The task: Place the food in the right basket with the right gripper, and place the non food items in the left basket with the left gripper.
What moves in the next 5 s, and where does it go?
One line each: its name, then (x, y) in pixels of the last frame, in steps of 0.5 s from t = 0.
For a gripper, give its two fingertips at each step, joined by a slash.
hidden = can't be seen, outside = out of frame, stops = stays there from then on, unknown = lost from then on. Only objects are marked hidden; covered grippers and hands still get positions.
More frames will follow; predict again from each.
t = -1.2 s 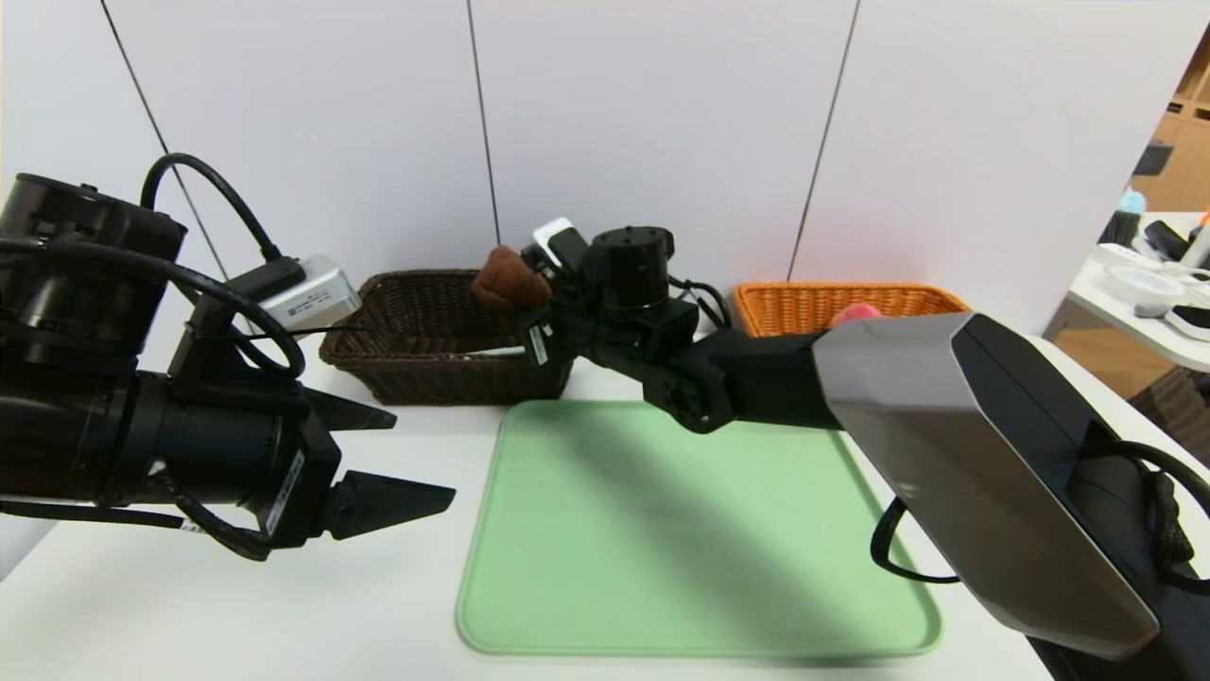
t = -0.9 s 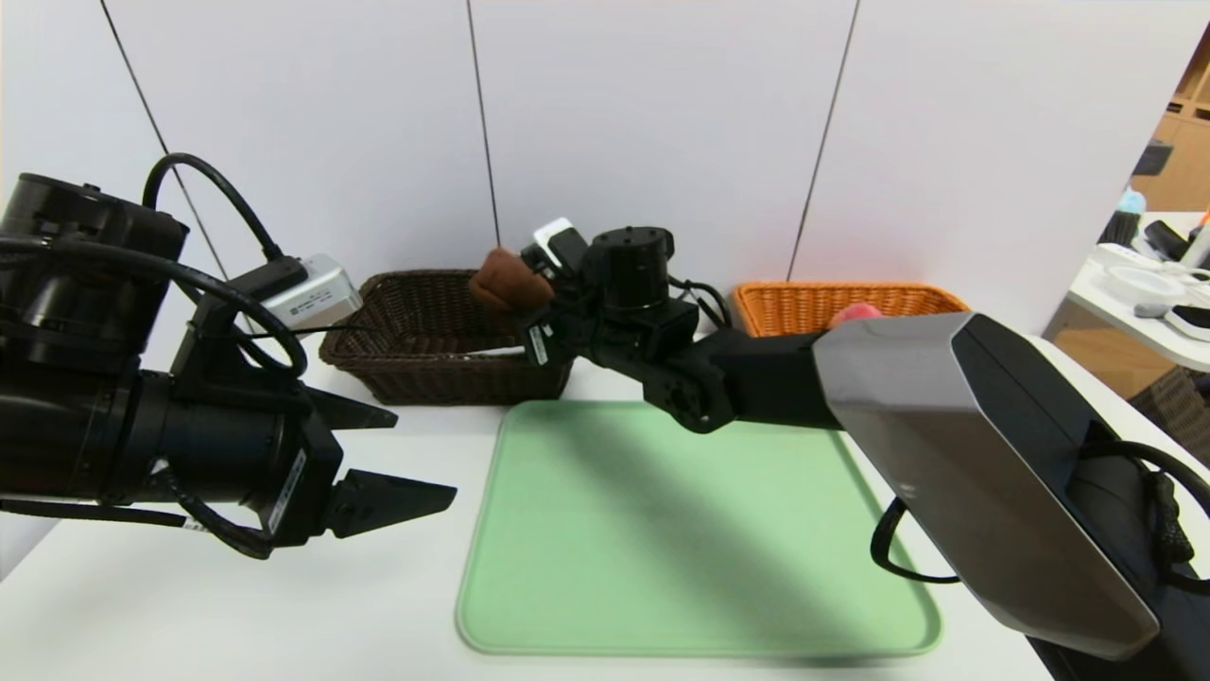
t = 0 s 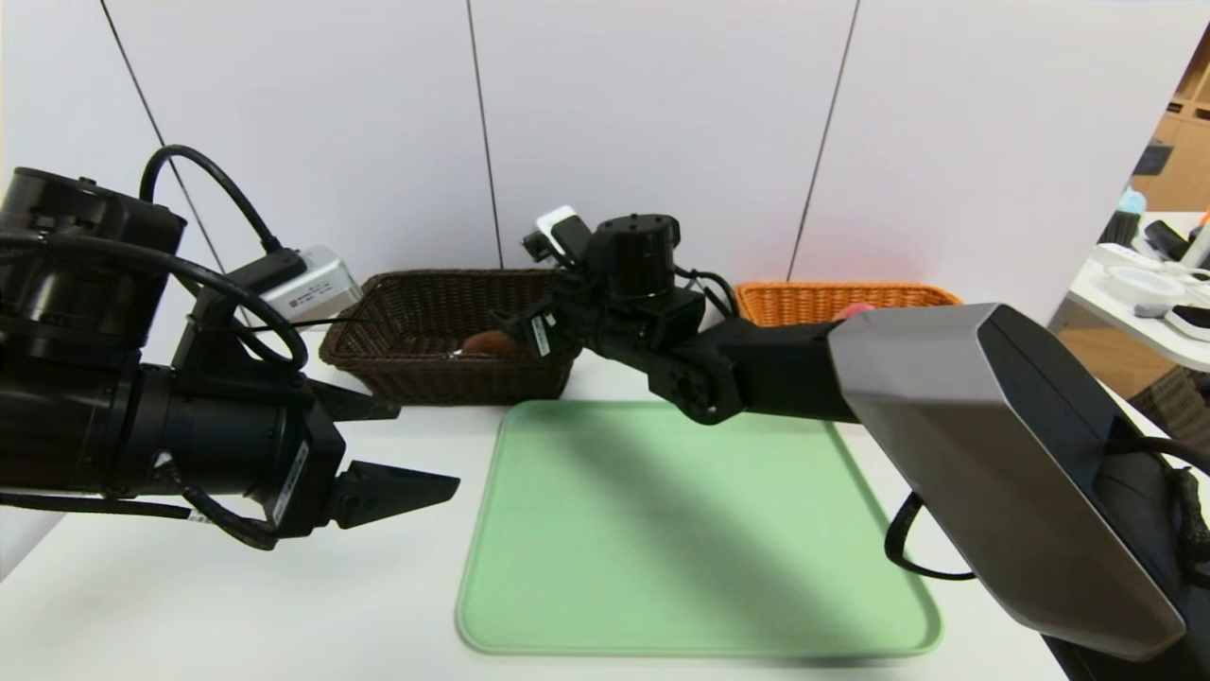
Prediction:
robot's left gripper: (389, 424)/(449, 490) (387, 371)/(453, 424) (331, 329)/(412, 376) (230, 316)/(334, 360) (112, 364)/(234, 413) (39, 446)/(171, 497) outside/(112, 570) outside/(71, 645) outside outside outside
robot's right gripper: (497, 314)/(557, 278) (535, 272)/(602, 237) (624, 229)/(702, 199) (773, 248)/(863, 212) (973, 307)/(1078, 265) (1162, 385)/outside outside outside outside outside outside

